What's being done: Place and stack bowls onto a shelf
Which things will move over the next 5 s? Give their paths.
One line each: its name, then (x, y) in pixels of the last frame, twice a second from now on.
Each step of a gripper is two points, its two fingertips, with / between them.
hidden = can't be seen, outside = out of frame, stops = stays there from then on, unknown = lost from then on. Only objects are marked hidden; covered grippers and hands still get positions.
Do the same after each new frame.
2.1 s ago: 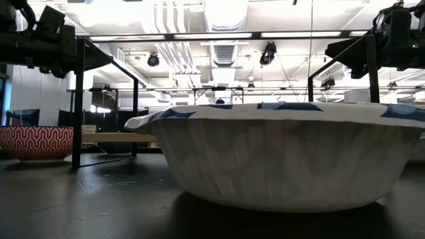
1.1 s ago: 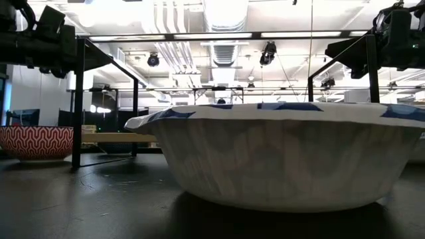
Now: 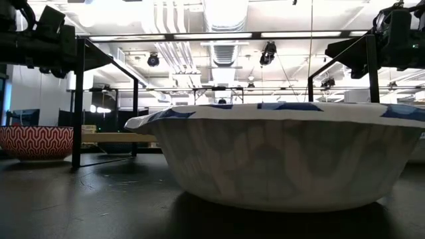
right gripper: (325, 52)/(327, 46) (325, 52)/(327, 46) (325, 52)/(327, 46) (325, 52)/(327, 46) (325, 52)/(327, 46) (327, 45)/(329, 40) (329, 33)/(332, 28) (327, 42)/(329, 46) (329, 52)/(335, 55) (325, 53)/(331, 57) (315, 64)/(322, 67)

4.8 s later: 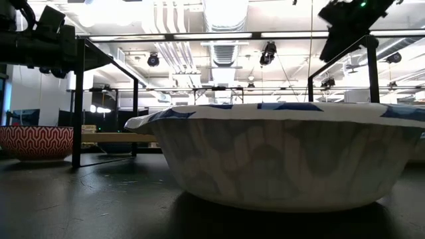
right gripper: (319, 58)/(327, 62) (308, 72)/(316, 75) (301, 85)/(310, 88) (294, 99)/(304, 101) (290, 115)/(301, 116) (289, 127)/(300, 127) (290, 134)/(299, 133) (290, 140)/(296, 139) (288, 135)/(292, 134) (282, 127)/(285, 126) (260, 106)/(262, 106)

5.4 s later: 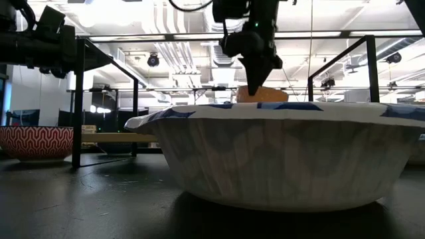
orange patterned bowl: (262, 100) (280, 97) (297, 96) (301, 103) (296, 106) (294, 108) (291, 111) stops
left gripper: (113, 58)/(112, 61) (113, 58)/(112, 61) (113, 58)/(112, 61) (113, 58)/(112, 61) (113, 58)/(112, 61) (113, 57)/(112, 61) (113, 57)/(112, 60) (112, 50)/(111, 53) (106, 50)/(102, 57) (104, 59)/(97, 65) (108, 76)/(101, 80)
right gripper: (252, 95)/(254, 94) (277, 91)/(278, 90) (300, 91)/(299, 89) (304, 100)/(303, 98) (299, 103)/(298, 101) (296, 106)/(295, 104) (293, 110)/(292, 108) (297, 113)/(297, 111) (284, 83)/(284, 83) (272, 67)/(273, 68) (269, 65)/(271, 66)

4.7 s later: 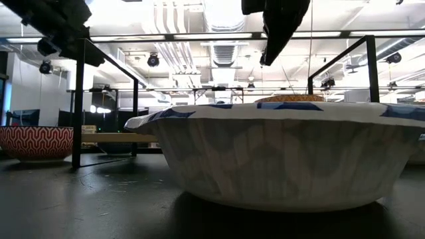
blue patterned bowl: (116, 144) (116, 144) (116, 144) (116, 144) (115, 144) (116, 138) (143, 108) (170, 79) (188, 49) (206, 19) (226, 2)
left gripper: (104, 62)/(97, 66) (110, 86)/(103, 89) (116, 110)/(109, 113) (121, 131)/(115, 133) (118, 140)/(115, 140) (121, 134)/(119, 134) (149, 103)/(146, 103) (176, 71)/(173, 72) outside outside outside
right gripper: (267, 65)/(268, 66) (271, 66)/(273, 66) (275, 66)/(278, 67) (278, 67)/(282, 67) (279, 68)/(283, 68) (279, 67)/(284, 67) (283, 63)/(287, 63) (286, 59)/(291, 58) outside outside outside

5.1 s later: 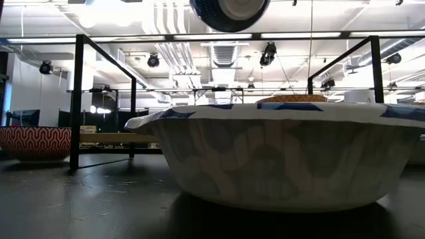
blue patterned bowl: (230, 3) (234, 1) (236, 0) (240, 0) (243, 0) (249, 0) hidden hidden hidden hidden hidden

